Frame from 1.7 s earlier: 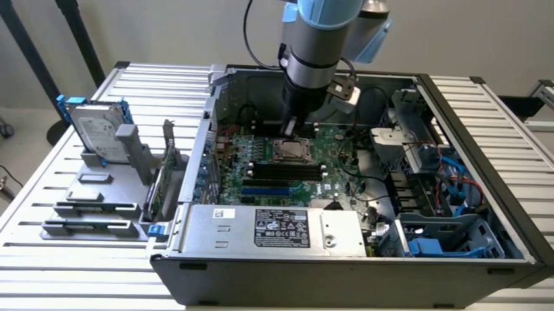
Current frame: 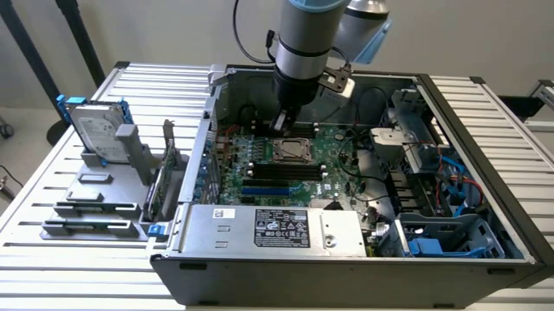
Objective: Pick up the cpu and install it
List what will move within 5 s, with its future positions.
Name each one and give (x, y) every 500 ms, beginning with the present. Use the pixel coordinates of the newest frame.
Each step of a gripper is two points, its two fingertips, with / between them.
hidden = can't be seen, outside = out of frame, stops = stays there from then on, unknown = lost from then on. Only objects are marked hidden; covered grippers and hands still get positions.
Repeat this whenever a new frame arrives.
gripper: (284, 138)/(284, 138) (279, 139)/(280, 139) (280, 140)/(280, 140) (279, 142)/(279, 142) (279, 142)/(279, 142) (278, 143)/(278, 143) (277, 144)/(277, 144) (277, 146)/(277, 146) (277, 148)/(278, 148) (277, 152)/(277, 152) (276, 154)/(276, 154)

